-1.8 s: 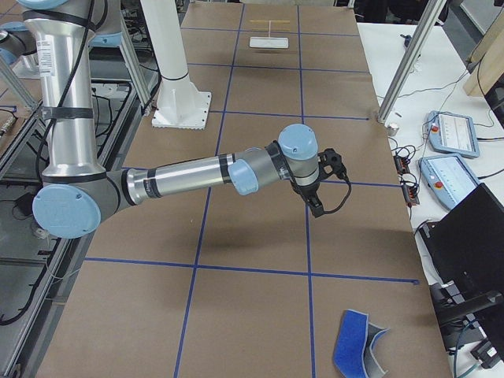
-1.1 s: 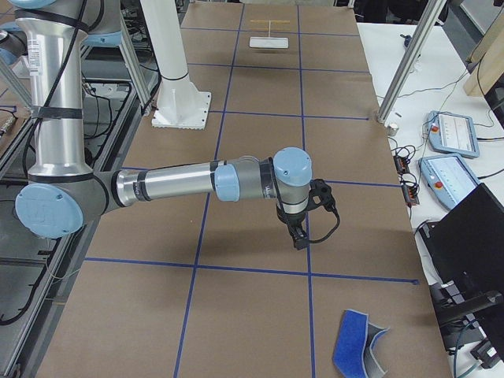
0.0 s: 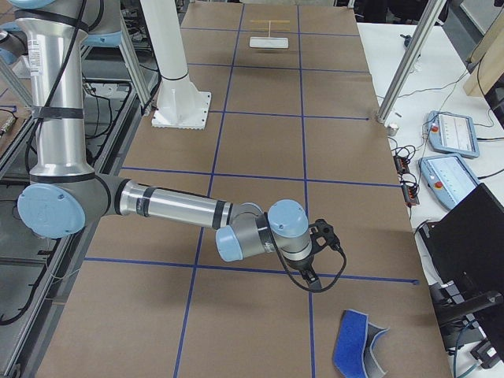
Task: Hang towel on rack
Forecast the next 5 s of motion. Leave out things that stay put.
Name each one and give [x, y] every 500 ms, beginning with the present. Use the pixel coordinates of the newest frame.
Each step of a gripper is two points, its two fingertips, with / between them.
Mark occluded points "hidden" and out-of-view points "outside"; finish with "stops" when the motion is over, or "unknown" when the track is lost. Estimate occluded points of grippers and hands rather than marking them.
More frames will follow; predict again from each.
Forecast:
blue and gray towel: [359, 347] [359, 347] [359, 347] [359, 347] [359, 347] [359, 347] [359, 347] [364, 346] [369, 342] [371, 297] [343, 217]
robot's left gripper: outside/[278, 0] outside/[278, 0] outside outside outside outside outside outside outside outside outside
robot's right gripper: [297, 260]/[313, 285] [336, 280]/[355, 303] [338, 286]/[359, 302] [336, 305]/[357, 316] [343, 314]/[363, 324] [342, 317]/[362, 327] [342, 318]/[360, 327] [350, 322]/[351, 323] [366, 307]/[366, 307] [381, 245]/[382, 245] [348, 161]/[348, 162]

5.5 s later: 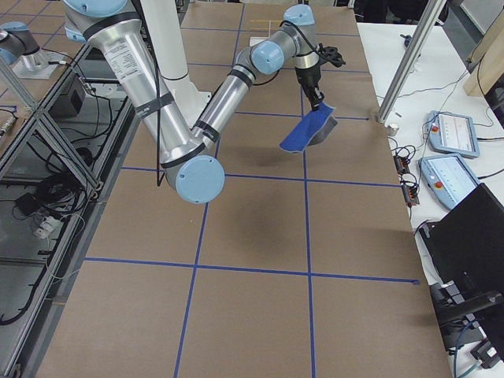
blue and gray towel: [310, 128] [299, 108] [287, 87] [280, 74] [277, 70] [275, 68] [273, 66] [272, 64] stops
robot's left gripper: [298, 7]/[304, 9] [299, 15]/[309, 16] [289, 27]/[301, 28] [280, 35]/[292, 37] [278, 38]/[291, 40] [278, 40]/[290, 42] [277, 41]/[289, 44] [277, 42]/[287, 44] [280, 45]/[283, 46] stops
robot's right gripper: [314, 109]/[314, 109] [298, 79]/[298, 79] [285, 62]/[286, 62] [279, 52]/[279, 52] [278, 50]/[278, 50] [275, 49]/[276, 49] [274, 45]/[274, 46] [271, 44]/[271, 44] stops

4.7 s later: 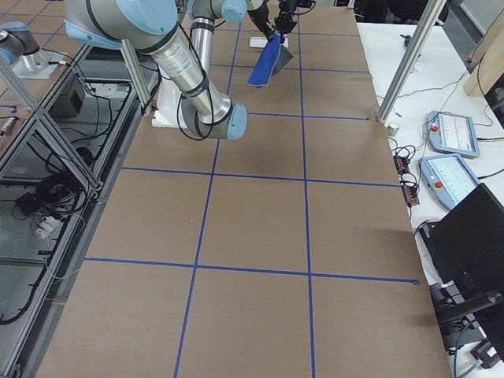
blue and gray towel: [270, 61] [270, 60] [270, 60] [271, 59] [272, 58] [276, 53] [280, 49] [285, 44] [283, 33] [281, 24] [280, 16]
robot's left gripper: [281, 45]/[281, 45] [279, 44]/[285, 45] [276, 41]/[288, 43] [277, 43]/[284, 45] [277, 43]/[283, 45] [278, 45]/[279, 45] [279, 41]/[280, 41] [286, 28]/[286, 28] [281, 20]/[281, 20] [277, 12]/[277, 12] [276, 6]/[276, 7]
robot's right gripper: [270, 41]/[270, 42] [270, 41]/[270, 41] [270, 40]/[270, 40] [270, 39]/[270, 39] [271, 38]/[271, 38] [271, 38]/[271, 38] [267, 41]/[270, 43] [261, 50]/[274, 58] [275, 68]/[286, 78] [292, 96]/[300, 107] [297, 104]/[305, 116]

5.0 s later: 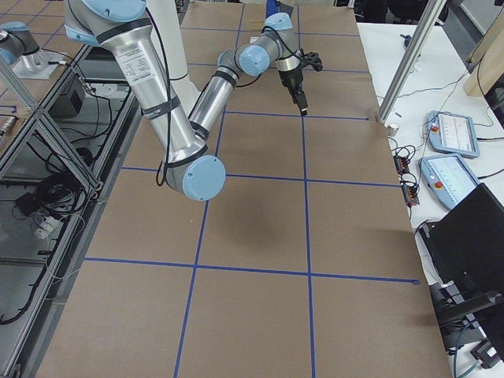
blue and gray towel: [280, 16] [280, 14] [280, 18] [278, 27] [277, 32] stops
robot's left gripper: [276, 7]/[276, 7] [278, 3]/[278, 3] [277, 4]/[277, 4] [275, 4]/[276, 6] outside outside outside outside outside stops
robot's right gripper: [297, 104]/[304, 116] [299, 103]/[307, 115] [301, 103]/[309, 115] [302, 102]/[310, 114] [310, 107]/[319, 121] [316, 146]/[327, 164] [298, 189]/[305, 211] [289, 213]/[295, 238] [284, 210]/[288, 236] stops

